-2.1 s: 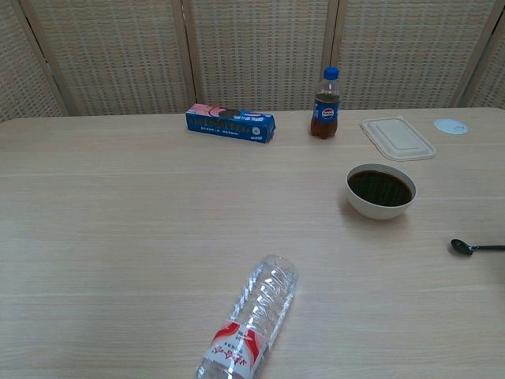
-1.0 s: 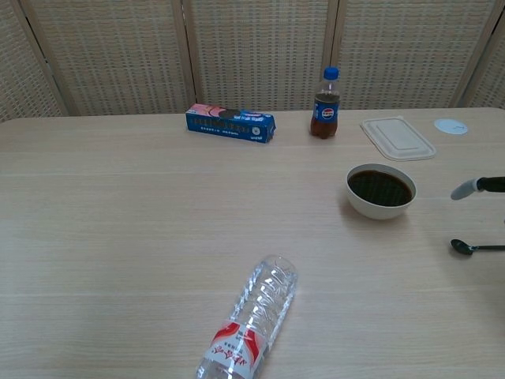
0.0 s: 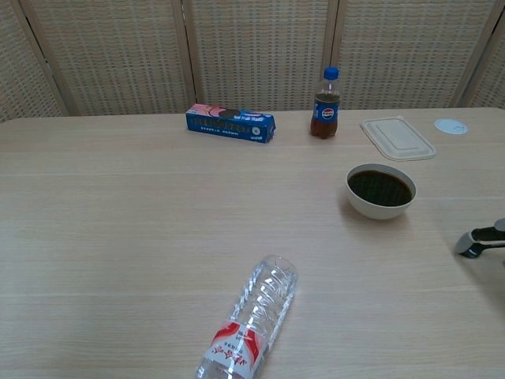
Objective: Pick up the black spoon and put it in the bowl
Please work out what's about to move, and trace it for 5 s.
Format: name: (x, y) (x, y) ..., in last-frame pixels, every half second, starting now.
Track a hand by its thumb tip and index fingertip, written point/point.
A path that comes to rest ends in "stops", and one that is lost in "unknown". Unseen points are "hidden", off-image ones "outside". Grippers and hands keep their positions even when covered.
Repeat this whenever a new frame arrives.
black plastic spoon: (486, 247) (476, 232) (480, 245) (481, 247) (481, 247) (477, 250) (458, 258) (458, 258) (460, 257) (463, 256) (486, 255)
right robot hand: (503, 263)/(456, 252) (493, 254)/(451, 244) (503, 244)/(468, 231) (503, 254)/(489, 238) (503, 270)/(503, 254) (503, 273)/(495, 261) (501, 253)/(460, 247) (488, 257)/(450, 253) (492, 254)/(456, 252) (503, 253)/(473, 246) (503, 255)/(501, 248)

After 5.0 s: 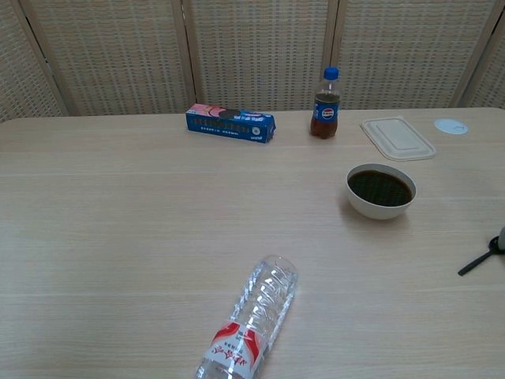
right robot hand: (503, 255)/(501, 248) (503, 233)/(487, 221) (494, 249)/(477, 229) (477, 262)/(463, 241) (470, 267)/(460, 251) (471, 268)/(461, 255) (471, 268)/(459, 256) (471, 270)/(459, 261) (469, 272)/(459, 265) stops

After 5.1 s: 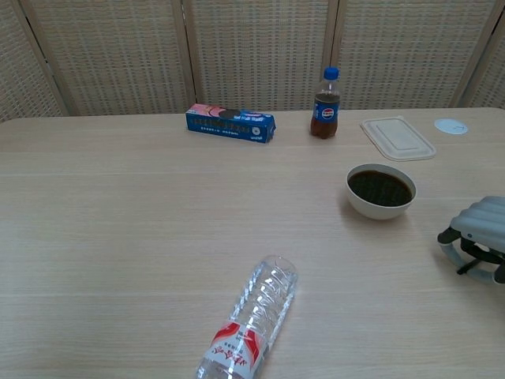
black plastic spoon: (484, 255) (478, 253) (478, 254) (480, 254) (483, 245) (473, 213) (430, 178) (390, 165) (367, 168) (364, 186) (373, 188)
right robot hand: (466, 270)/(462, 266) (465, 268)/(461, 265) (464, 269)/(461, 266) (465, 269)/(462, 267) (464, 260)/(461, 257) (454, 218)/(450, 215) (415, 172)/(411, 169) (372, 152)/(369, 150) (351, 157)/(347, 154) (347, 174)/(344, 171) (357, 177)/(355, 174)

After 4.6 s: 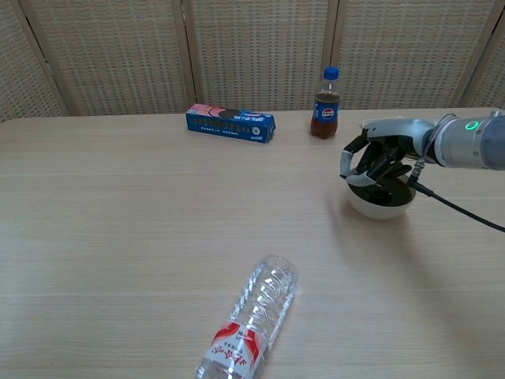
black plastic spoon: (364, 189) (376, 188) (357, 186) (371, 184) (371, 183) (368, 187) (386, 186) (385, 186) (378, 190) (372, 194) (372, 194)
right robot hand: (346, 178)/(344, 175) (360, 177)/(357, 174) (340, 175)/(338, 172) (355, 173)/(352, 170) (356, 173)/(353, 170) (352, 176)/(350, 174) (372, 171)/(370, 168) (372, 170)/(371, 167) (395, 152)/(387, 132) (432, 134)/(419, 102) (503, 122)/(496, 88)

